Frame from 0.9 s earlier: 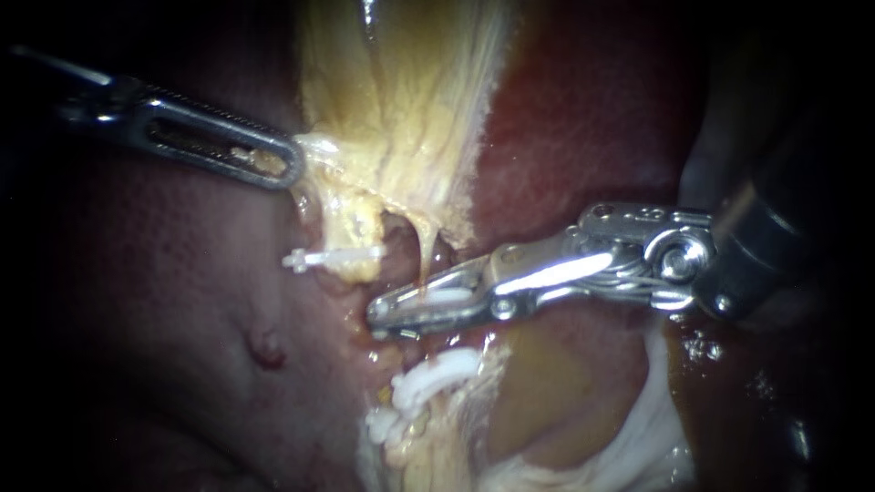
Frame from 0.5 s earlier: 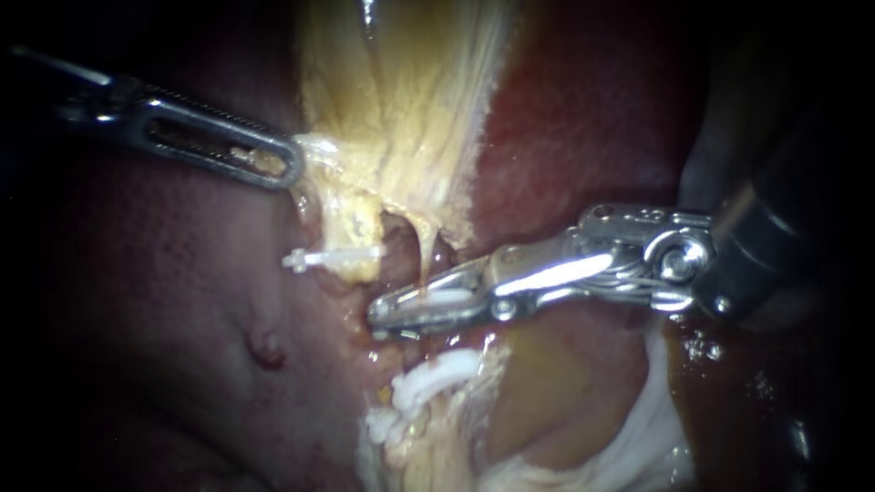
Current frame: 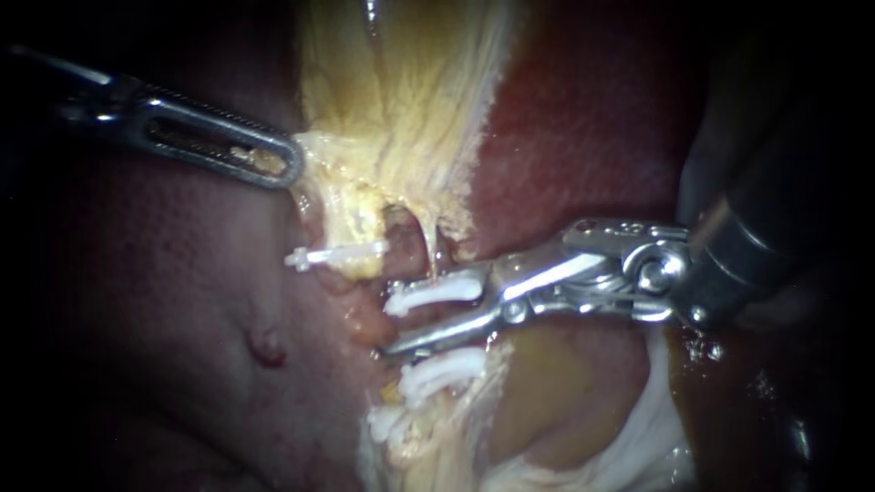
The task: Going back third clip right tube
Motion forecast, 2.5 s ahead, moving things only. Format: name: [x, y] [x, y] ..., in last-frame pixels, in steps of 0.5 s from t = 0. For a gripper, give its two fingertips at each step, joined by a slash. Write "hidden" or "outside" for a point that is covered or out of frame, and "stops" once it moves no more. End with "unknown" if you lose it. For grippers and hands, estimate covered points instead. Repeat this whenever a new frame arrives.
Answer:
white surgical clip: [435, 292] [432, 283] [430, 274] [432, 268] [447, 268] [462, 268]
white surgical clip: [336, 254] [336, 254] [335, 254] [340, 256] [368, 270] [398, 287]
yellowish gallbladder: [398, 109] [398, 108] [398, 107] [401, 108] [414, 113] [425, 118]
left gripper: [301, 168]/[298, 159] [299, 168]/[297, 159] [298, 168]/[296, 159] [303, 170]/[301, 161] [337, 188]/[336, 178] [375, 209]/[373, 200]
right gripper: [391, 288]/[380, 354] [437, 273]/[430, 345] [484, 257]/[480, 336] [521, 241]/[520, 326] [535, 233]/[536, 320] [535, 234]/[537, 320]

